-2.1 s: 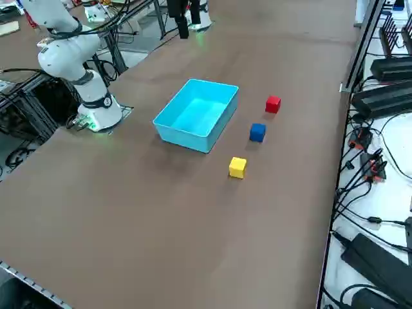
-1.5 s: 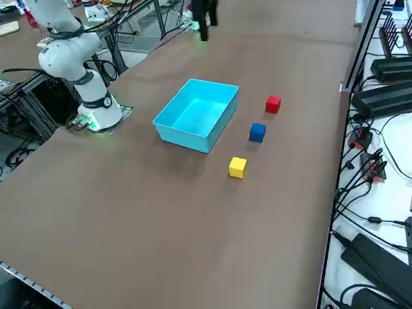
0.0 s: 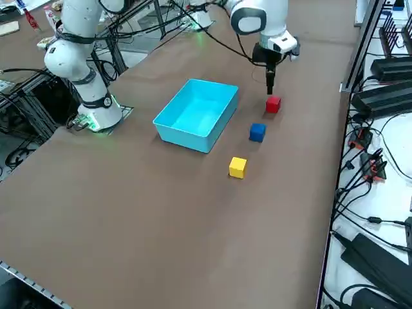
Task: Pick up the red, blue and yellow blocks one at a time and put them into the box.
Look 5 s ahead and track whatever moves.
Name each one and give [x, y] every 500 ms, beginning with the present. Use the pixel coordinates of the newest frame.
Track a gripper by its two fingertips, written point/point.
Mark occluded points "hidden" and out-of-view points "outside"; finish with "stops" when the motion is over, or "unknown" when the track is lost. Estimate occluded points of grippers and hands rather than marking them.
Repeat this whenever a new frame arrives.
red block: [273, 104] [273, 104] [273, 104] [273, 105] [273, 105] [274, 104] [258, 85] [242, 66] [213, 76] [206, 82] [199, 88]
gripper: [270, 94]/[271, 80] [271, 103]/[274, 90] [270, 107]/[275, 94] [271, 108]/[277, 95] [271, 110]/[277, 97] [273, 108]/[278, 99] [270, 88]/[277, 80] [239, 70]/[247, 62] [210, 80]/[218, 72] [195, 91]/[202, 83] [193, 96]/[200, 88]

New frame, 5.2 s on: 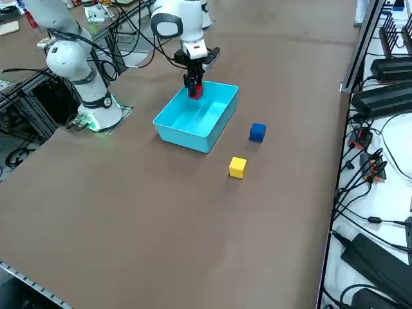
red block: [196, 91] [196, 102] [197, 111] stops
blue block: [257, 133] [257, 133] [257, 133] [257, 133] [257, 133] [257, 133] [258, 133] [258, 132] [258, 132] [241, 124] [219, 114]
gripper: [193, 96]/[200, 88] [192, 96]/[202, 85] [210, 93]/[219, 80] [242, 104]/[250, 90] [260, 122]/[266, 107] [261, 135]/[265, 121] [259, 137]/[263, 123] [256, 139]/[260, 126] [255, 141]/[258, 131] [250, 126]/[254, 116] [218, 106]/[224, 97]

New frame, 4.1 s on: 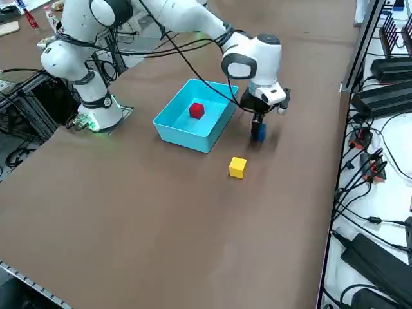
blue block: [258, 132] [236, 122] [214, 112] [197, 105] [196, 108] [195, 111] [196, 114] stops
gripper: [255, 140]/[258, 129] [246, 118]/[250, 108] [208, 106]/[214, 97] [192, 114]/[198, 105] [190, 121]/[195, 112] [191, 120]/[197, 111] [192, 119]/[197, 110] [193, 118]/[200, 106] [203, 110]/[210, 98] [215, 113]/[222, 98] [226, 146]/[232, 128]

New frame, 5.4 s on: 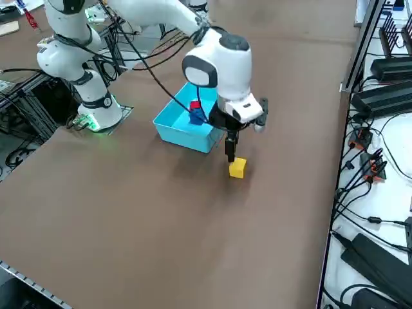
yellow block: [238, 167] [238, 168] [238, 168] [238, 168] [230, 145] [223, 122] [211, 110] [192, 110] [180, 111] [185, 118] [191, 124]
gripper: [231, 161]/[235, 143] [235, 169]/[239, 150] [235, 173]/[239, 154] [236, 175]/[239, 158] [242, 170]/[245, 156] [235, 132]/[239, 119] [200, 109]/[206, 98] [180, 111]/[186, 101] [177, 116]/[183, 105] [176, 118]/[182, 108] [173, 120]/[182, 106]

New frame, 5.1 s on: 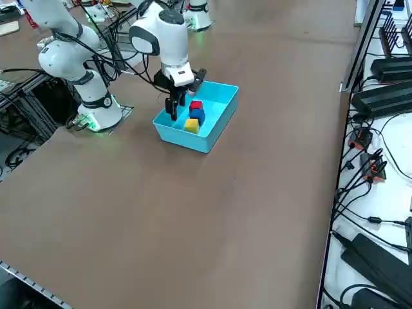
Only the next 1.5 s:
gripper: [174, 120]/[183, 106] [187, 98]/[195, 83] [191, 59]/[201, 45] [190, 39]/[202, 25]

